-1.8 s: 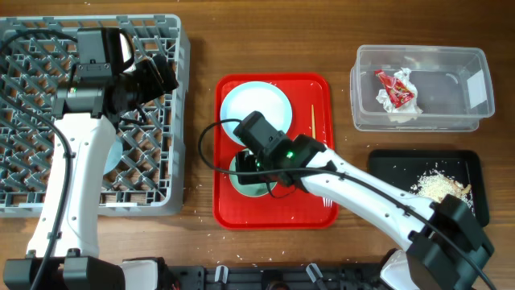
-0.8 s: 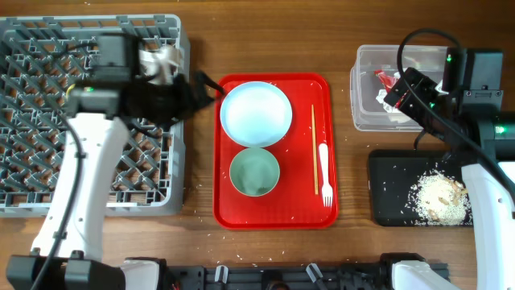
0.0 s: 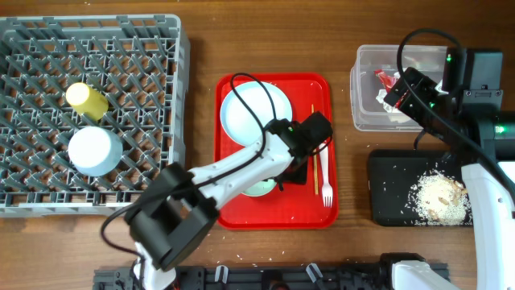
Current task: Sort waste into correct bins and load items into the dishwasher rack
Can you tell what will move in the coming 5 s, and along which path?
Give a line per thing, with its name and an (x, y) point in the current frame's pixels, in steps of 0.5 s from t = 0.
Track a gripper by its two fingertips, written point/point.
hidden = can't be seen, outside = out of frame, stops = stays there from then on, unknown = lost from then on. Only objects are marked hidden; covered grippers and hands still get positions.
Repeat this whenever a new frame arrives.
green bowl: (254, 172) (254, 172) (253, 174) (187, 81) (144, 31) (133, 46) (126, 59) (124, 65) (123, 69) stops
robot's left gripper: (271, 174)/(294, 176) (275, 178)/(280, 179) (274, 179)/(274, 179) (249, 94)/(249, 94) (147, 16)/(147, 16) (131, 34)/(131, 33) (93, 59)/(101, 39) (133, 32)/(133, 32) (108, 52)/(108, 52) (118, 51)/(118, 51) (97, 60)/(97, 60)

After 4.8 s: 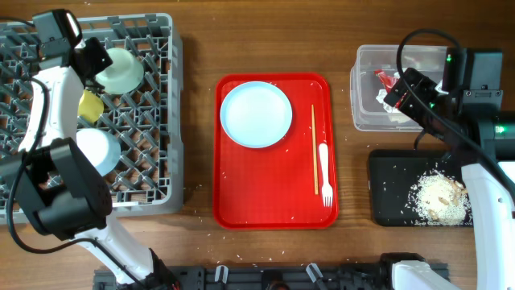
light blue plate: (256, 114) (256, 114) (256, 114) (256, 114) (255, 116) (252, 119) (242, 105) (176, 66) (160, 58) (156, 59) (152, 60)
robot's left gripper: (97, 59)/(97, 59) (141, 84)/(166, 67) (165, 110)/(193, 103) (209, 95)/(233, 92) (283, 124)/(301, 130) (286, 130)/(286, 131) (275, 99)/(275, 99) (175, 57)/(175, 57) (152, 51)/(152, 51) stops

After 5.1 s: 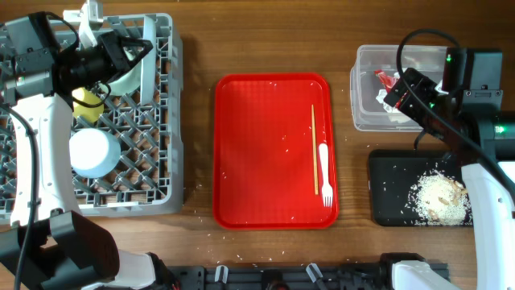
light blue plate: (148, 60) (154, 74) (159, 88) (163, 98) stops
wooden chopstick: (315, 150) (315, 150) (315, 150) (315, 150) (315, 150) (315, 150) (315, 150) (315, 150) (312, 150) (306, 151) (242, 132)
robot's left gripper: (151, 46)/(151, 46) (160, 52)/(161, 51) (104, 68)/(127, 47) (173, 136)/(204, 124) (128, 150)/(168, 122) (170, 147)/(201, 130) (281, 152)/(310, 151) (297, 138)/(320, 139) (296, 138)/(312, 138) (304, 138)/(304, 138) (265, 118)/(265, 118)
robot's right gripper: (395, 87)/(434, 114) (395, 87)/(434, 114) (395, 86)/(434, 113) (395, 86)/(434, 113) (383, 83)/(413, 117) (374, 86)/(408, 113) (446, 93)/(472, 132) stops

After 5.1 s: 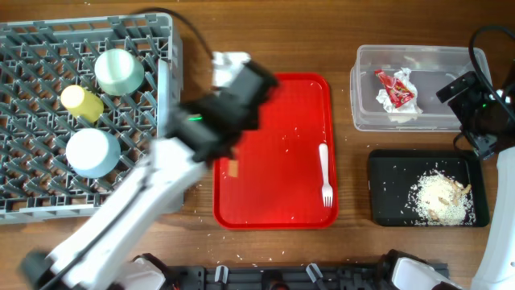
wooden chopstick: (233, 129) (122, 93) (132, 101) (142, 110) (150, 116) hidden (150, 116) stops
robot's left gripper: (235, 101)/(236, 101) (121, 71)/(123, 71) (113, 76)/(145, 69) (104, 94)/(150, 82) (142, 117)/(166, 110) (215, 116)/(245, 112) (278, 140)/(302, 139) (308, 157)/(334, 153) (308, 165)/(324, 163) (314, 173)/(327, 172) (319, 175)/(325, 174)

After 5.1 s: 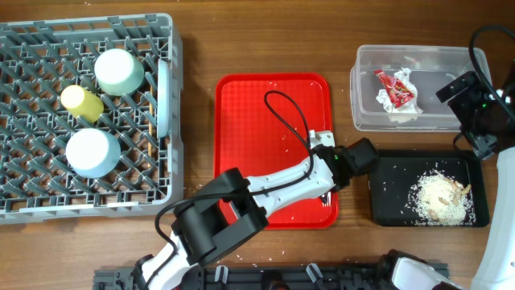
white plastic fork: (325, 175) (324, 178) (326, 178) (327, 177) (321, 174) (308, 164) (294, 155) (286, 150) stops
robot's left gripper: (321, 175)/(324, 175) (321, 178)/(324, 178) (315, 176)/(318, 176) (326, 184)/(339, 184) (319, 181)/(331, 181) (317, 176)/(321, 176) (298, 159)/(300, 159) (287, 151)/(288, 151) (287, 150)/(291, 149) (289, 176)/(310, 173) (290, 170)/(300, 168)

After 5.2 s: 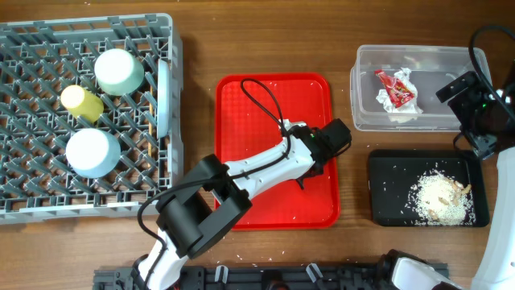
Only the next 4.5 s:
white plastic fork: hidden hidden (240, 98) (135, 56) (115, 67) (134, 83) (147, 96) stops
robot's left gripper: (291, 168)/(299, 167) (294, 163)/(294, 163) (255, 125)/(255, 125) (110, 57)/(110, 57) (132, 95)/(132, 95) (128, 102)/(146, 100) (42, 83)/(78, 53) (31, 120)/(54, 75) (65, 145)/(99, 109) (132, 157)/(169, 148)

